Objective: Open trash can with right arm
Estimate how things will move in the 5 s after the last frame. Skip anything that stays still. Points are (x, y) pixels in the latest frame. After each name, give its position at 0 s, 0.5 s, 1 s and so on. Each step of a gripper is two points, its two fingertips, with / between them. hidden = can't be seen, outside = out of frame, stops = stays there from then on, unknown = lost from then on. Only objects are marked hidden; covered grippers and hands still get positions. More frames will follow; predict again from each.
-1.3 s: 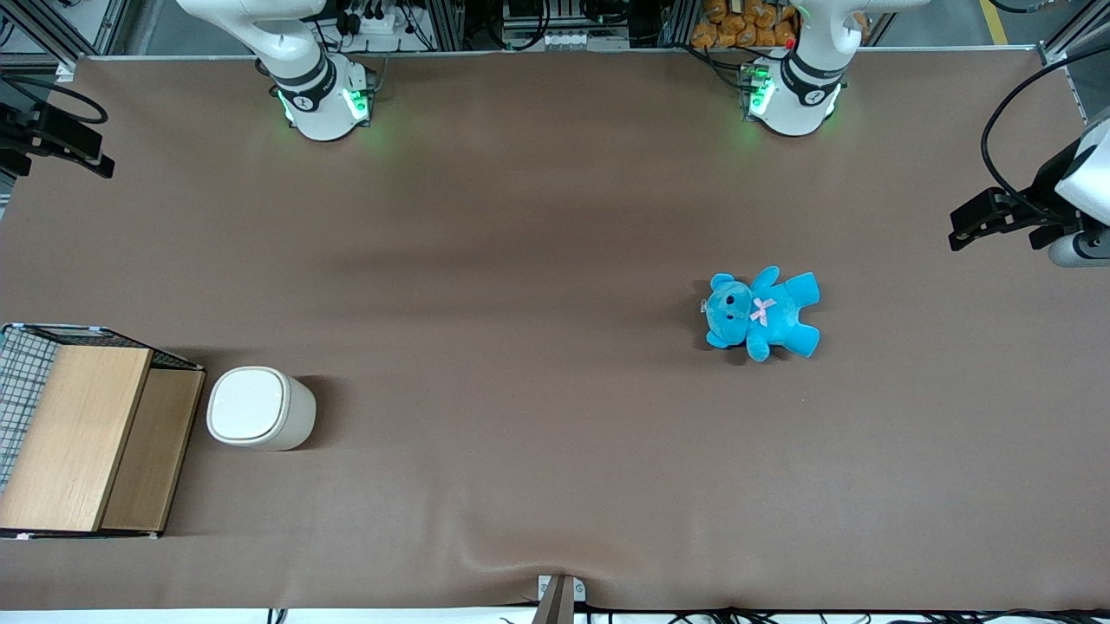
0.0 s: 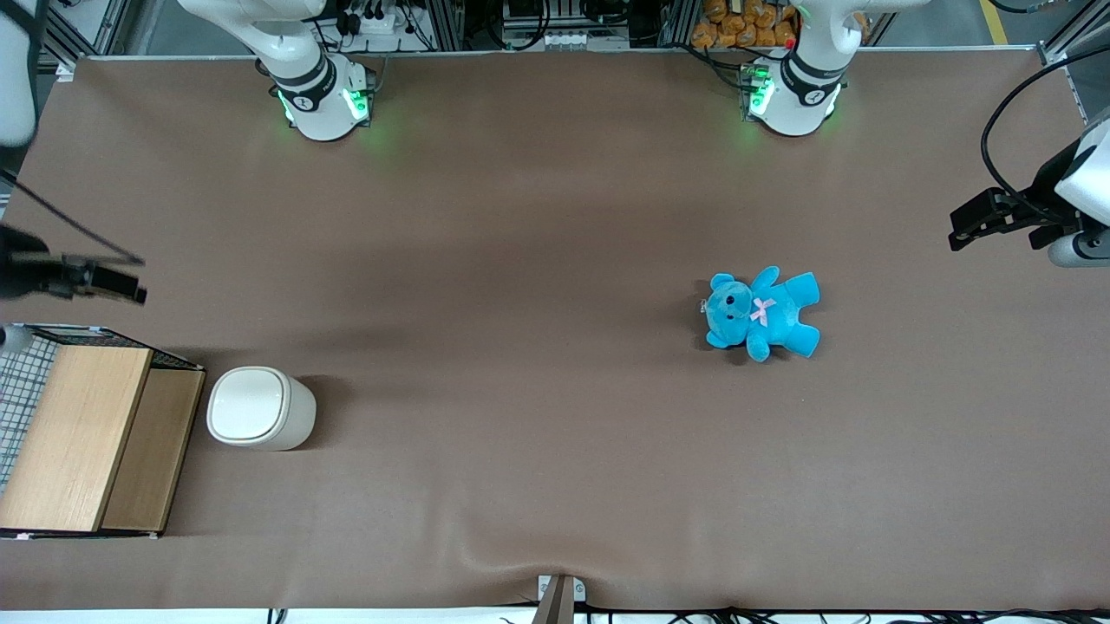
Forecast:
left gripper: (146, 291)/(142, 303) (166, 328)/(162, 340) (186, 364)/(183, 377) (205, 385)/(202, 397) (222, 390)/(220, 400) (231, 392)/(229, 402) (229, 392)/(227, 402) (209, 386)/(207, 398) (172, 348)/(169, 362) (140, 277)/(137, 291) (108, 206)/(105, 220)

